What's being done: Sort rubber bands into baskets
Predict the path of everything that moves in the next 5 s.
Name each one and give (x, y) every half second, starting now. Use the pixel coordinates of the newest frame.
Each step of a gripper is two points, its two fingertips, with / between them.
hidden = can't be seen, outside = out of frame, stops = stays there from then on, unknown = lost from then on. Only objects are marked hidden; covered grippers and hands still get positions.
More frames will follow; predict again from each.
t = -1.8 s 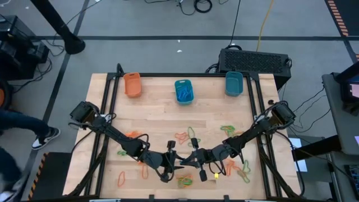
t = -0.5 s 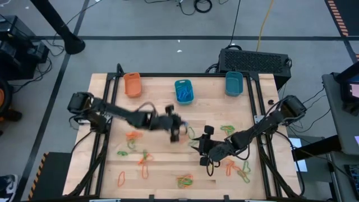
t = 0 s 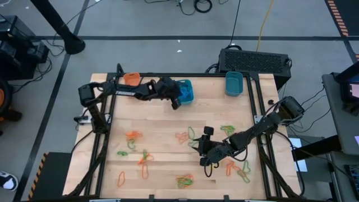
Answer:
robot's left gripper: (182, 94)/(182, 94) (182, 89)/(182, 90) (178, 86)/(181, 90) (175, 88)/(178, 93) (167, 114)/(169, 121) (159, 133)/(161, 141) (174, 132)/(175, 139) (182, 136)/(184, 142) (181, 133)/(183, 140) (181, 136)/(182, 138) (182, 133)/(182, 133)

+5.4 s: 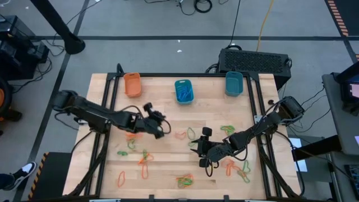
orange rubber band: (164, 125) hidden hidden (135, 91) hidden (135, 91) (135, 91) (135, 91) (135, 91) (135, 91) hidden
robot's left gripper: (166, 116)/(166, 116) (138, 90)/(138, 90) (130, 83)/(130, 83) (128, 82)/(130, 83) (132, 86)/(135, 88) (147, 122)/(148, 125) (141, 130)/(142, 133) (139, 134)/(140, 138) (139, 134)/(140, 138) (142, 135)/(143, 135) (143, 115)/(143, 115)

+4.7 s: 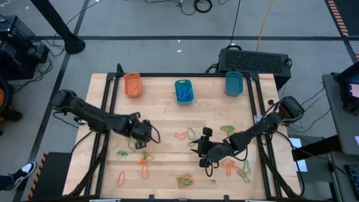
robot's left gripper: (145, 131)/(145, 131) (142, 104)/(143, 104) (134, 88)/(134, 88) (133, 83)/(133, 83) (131, 82)/(135, 84) (130, 84)/(134, 87) (138, 89)/(142, 92) (167, 114)/(168, 120) (171, 132)/(170, 139) stops
robot's right gripper: (191, 149)/(192, 142) (191, 149)/(192, 142) (192, 148)/(193, 142) (192, 148)/(193, 142) (192, 148)/(193, 142) (192, 148)/(193, 142) (194, 150)/(194, 144) (221, 159)/(222, 153) (229, 173)/(230, 166) (227, 178)/(227, 171) (228, 179)/(229, 173)

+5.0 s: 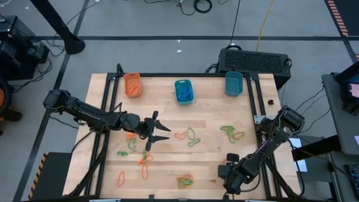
orange rubber band: hidden hidden hidden (183, 166) (179, 161) (179, 159) (178, 158) (168, 126) hidden hidden hidden
robot's left gripper: (171, 131)/(170, 139) (171, 131)/(170, 139) (177, 148)/(173, 155) (180, 158)/(175, 165) (180, 158)/(175, 165) (179, 160)/(178, 160) (179, 158)/(179, 158) (169, 124)/(169, 124) (141, 89)/(141, 89) (132, 86)/(132, 86) (130, 85)/(132, 86)
robot's right gripper: (228, 179)/(229, 173) (228, 175)/(228, 175) (201, 181)/(201, 180) (183, 172)/(183, 172) (179, 165)/(179, 165) (179, 165)/(179, 165) (182, 161)/(181, 157) (191, 155)/(190, 148) (193, 151)/(192, 145) stops

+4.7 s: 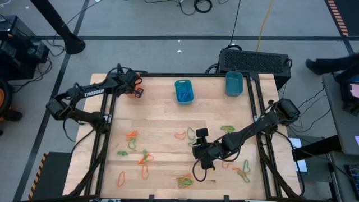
robot's left gripper: (131, 86)/(132, 86) (128, 83)/(132, 85) (127, 82)/(134, 85) (141, 98)/(145, 101) (154, 132)/(155, 138) (154, 157)/(154, 164) (148, 149)/(150, 156) (147, 150)/(149, 156) (148, 153)/(148, 154) (149, 157)/(149, 157) (145, 163)/(145, 165)

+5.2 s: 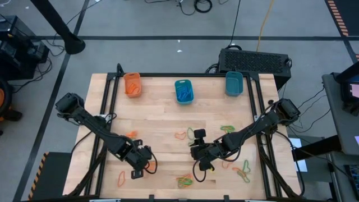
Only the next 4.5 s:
orange rubber band: (145, 171) hidden hidden hidden hidden hidden hidden hidden hidden (131, 91)
robot's left gripper: (145, 162)/(145, 165) (151, 164)/(151, 169) (148, 177)/(146, 182) (146, 175)/(145, 180) (145, 176)/(144, 180) (143, 183)/(143, 183) (147, 167)/(147, 167) (136, 108)/(136, 108) (135, 92)/(135, 92) (134, 85)/(134, 85)

